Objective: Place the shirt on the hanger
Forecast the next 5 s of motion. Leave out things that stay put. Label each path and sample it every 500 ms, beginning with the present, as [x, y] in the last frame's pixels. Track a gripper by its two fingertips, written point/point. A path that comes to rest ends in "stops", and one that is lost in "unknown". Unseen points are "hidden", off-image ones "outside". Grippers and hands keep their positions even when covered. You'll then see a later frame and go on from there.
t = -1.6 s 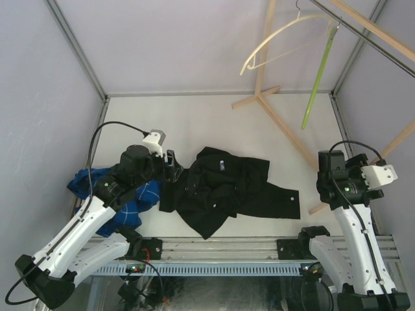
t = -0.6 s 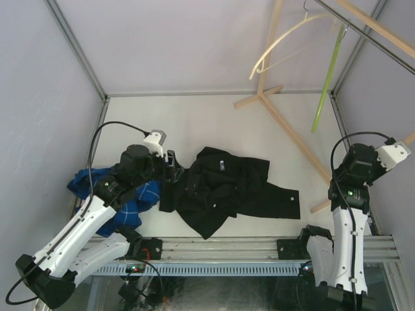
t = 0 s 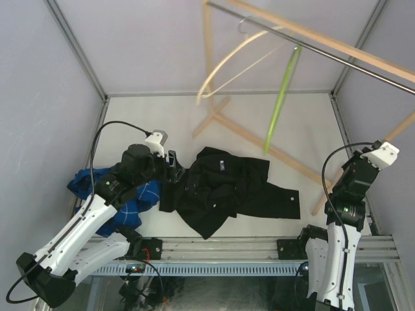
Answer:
wooden clothes rack: [305, 101] [265, 93] [219, 82] [181, 73] [164, 77] [154, 79] stops
cream plastic hanger: [239, 59] [201, 54] [162, 53] [132, 58] [121, 62] [115, 64] stops
green plastic hanger: [283, 96] [246, 76] [210, 61] [181, 59] [163, 61] [151, 63] [150, 64] [147, 65] [151, 64] [151, 60] [160, 57]
robot's left gripper: [169, 166]/[184, 169] [169, 166]/[184, 169] [169, 166]/[184, 169] [167, 165]/[182, 168] [150, 164]/[170, 165] [133, 146]/[157, 146] [123, 103]/[151, 102] [132, 81]/[155, 79] [141, 86]/[150, 86] [145, 81]/[147, 81] [153, 81]/[155, 81]
robot's right gripper: [363, 153]/[366, 155] [330, 124]/[333, 125] [295, 97]/[298, 97] [252, 76]/[257, 76] [245, 90]/[264, 90] [254, 115]/[276, 118] [257, 157]/[278, 156] [261, 171]/[281, 170] [255, 175]/[275, 174] [252, 179]/[271, 178] [249, 178]/[267, 178]

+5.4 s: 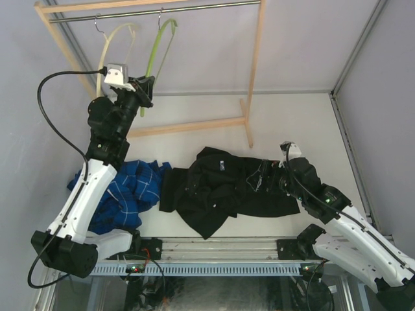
green plastic hanger: [158, 62] [161, 60] [176, 62] [213, 108] [230, 136] [239, 159] [243, 162] [247, 157] [267, 163] [259, 163] [240, 175]
robot's left gripper: [151, 76]/[153, 77] [152, 75]/[155, 75] [160, 81]/[162, 82] [195, 121]/[197, 122] [211, 150]/[213, 151] [229, 170]/[231, 172] [232, 174]/[234, 176] [229, 171]/[237, 182] [216, 165]/[230, 183] [188, 151]/[208, 172] [184, 152]/[199, 173]
robot's right gripper: [248, 180]/[267, 179] [247, 180]/[266, 180] [249, 180]/[267, 180] [256, 164]/[273, 168] [264, 152]/[275, 159] [247, 152]/[254, 161] [242, 156]/[246, 161] [245, 159]/[245, 159] [257, 159]/[258, 159] [252, 169]/[253, 169] [241, 189]/[242, 188]

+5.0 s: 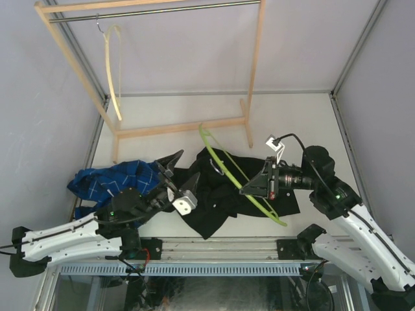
cream plastic hanger: [114, 66] [117, 68] [121, 68] [123, 66] [123, 64] [123, 61] [121, 59] [122, 58] [122, 60] stops
green plastic hanger: [239, 176] [229, 191] [229, 202] [229, 203] [229, 202] [233, 197] [244, 186] [259, 172] [266, 178] [268, 179] [264, 182]
robot's left gripper: [186, 152]/[200, 172] [201, 161]/[205, 170] [204, 167]/[204, 167] [204, 168]/[204, 168] [205, 169]/[205, 169] [202, 163]/[205, 172] [194, 158]/[209, 184] [182, 155]/[203, 167] [186, 174]/[202, 179] [193, 172]/[196, 173] [191, 171]/[191, 171]
robot's right gripper: [240, 191]/[240, 190] [234, 204]/[234, 204] [234, 202]/[236, 195] [238, 188]/[247, 175] [222, 192]/[228, 185] [227, 188]/[228, 187] [242, 174]/[243, 173] [260, 162]/[262, 161] [272, 165]/[274, 165] [275, 169]/[276, 169] [272, 172]/[273, 172]

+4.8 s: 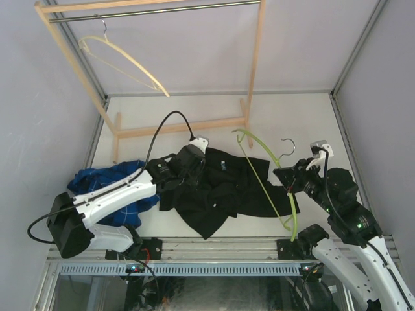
green plastic hanger: [270, 179] [257, 187] [250, 187] [241, 180] [234, 171] [234, 161] [243, 151] [258, 154] [265, 158] [267, 163] [268, 167]
black button-up shirt: [224, 189] [221, 186] [220, 185] [218, 182] [213, 178] [209, 168] [209, 155] [219, 154] [224, 156] [221, 160] [217, 163]
robot's left gripper: [193, 173]/[195, 173] [183, 155]/[183, 155] [179, 150]/[179, 150] [202, 141]/[202, 141] [219, 149]/[219, 149] [238, 164]/[238, 164] [232, 157]/[244, 177] [153, 131]/[178, 149] [173, 147]/[195, 159] [180, 157]/[180, 157] [156, 153]/[156, 153]
robot's right gripper: [276, 170]/[277, 169] [264, 180]/[265, 179] [256, 182]/[256, 181] [238, 176]/[239, 174] [236, 167]/[236, 165] [230, 164]/[231, 163] [250, 157]/[251, 156] [267, 163]/[268, 161] [273, 164]/[274, 163] [278, 163]/[279, 162] [285, 160]/[287, 159]

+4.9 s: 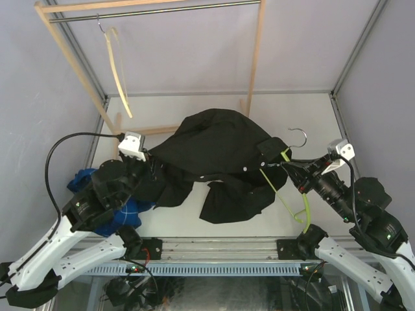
green plastic hanger: [268, 168] [265, 164] [262, 159] [252, 157] [250, 157] [247, 157] [244, 155] [245, 152] [253, 149] [259, 157] [262, 168]
black button-up shirt: [216, 163] [222, 162] [228, 161] [224, 162] [223, 161] [221, 161] [219, 159] [217, 155] [217, 151] [220, 157] [220, 165]
robot's left gripper: [158, 153]/[158, 153] [157, 159]/[174, 163] [170, 150]/[192, 163] [215, 149]/[235, 169] [228, 138]/[246, 152] [238, 148]/[238, 148] [232, 154]/[232, 154] [238, 166]/[238, 166] [216, 155]/[230, 174] [154, 134]/[179, 150] [166, 139]/[189, 155]
robot's right gripper: [284, 160]/[285, 159] [287, 161]/[288, 160] [271, 149]/[272, 148] [258, 147]/[260, 147] [256, 149]/[258, 148] [258, 150]/[259, 150] [252, 146]/[253, 145] [247, 144]/[248, 143] [257, 143]/[258, 142] [267, 157]/[268, 156] [279, 169]/[280, 167]

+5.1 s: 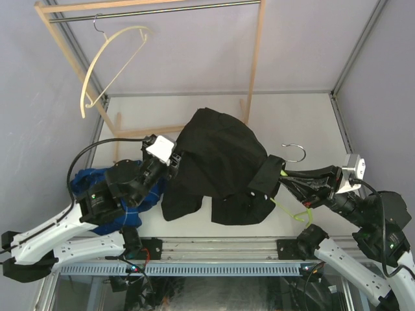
green plastic hanger: [263, 170] [265, 173] [273, 164] [262, 159] [249, 159] [247, 160] [240, 159] [232, 158] [238, 159] [250, 167] [255, 170]
black button-up shirt: [220, 168] [212, 168] [216, 166] [217, 167] [214, 172] [213, 172] [212, 172] [206, 172] [209, 172] [214, 174] [217, 176]
robot's left gripper: [169, 141]/[183, 150] [160, 143]/[160, 143] [148, 143]/[169, 152] [167, 136]/[192, 152] [214, 139]/[237, 159] [217, 139]/[228, 147] [227, 144]/[227, 144] [242, 160]/[242, 160] [225, 158]/[236, 175] [144, 128]/[168, 145] [176, 135]/[195, 162]
robot's right gripper: [278, 173]/[279, 171] [288, 175]/[289, 173] [289, 166]/[290, 164] [266, 151]/[267, 150] [251, 152]/[252, 152] [252, 152]/[253, 152] [248, 152]/[249, 151] [239, 148]/[240, 147] [254, 148]/[255, 147] [265, 162]/[266, 161] [273, 165]/[274, 164]

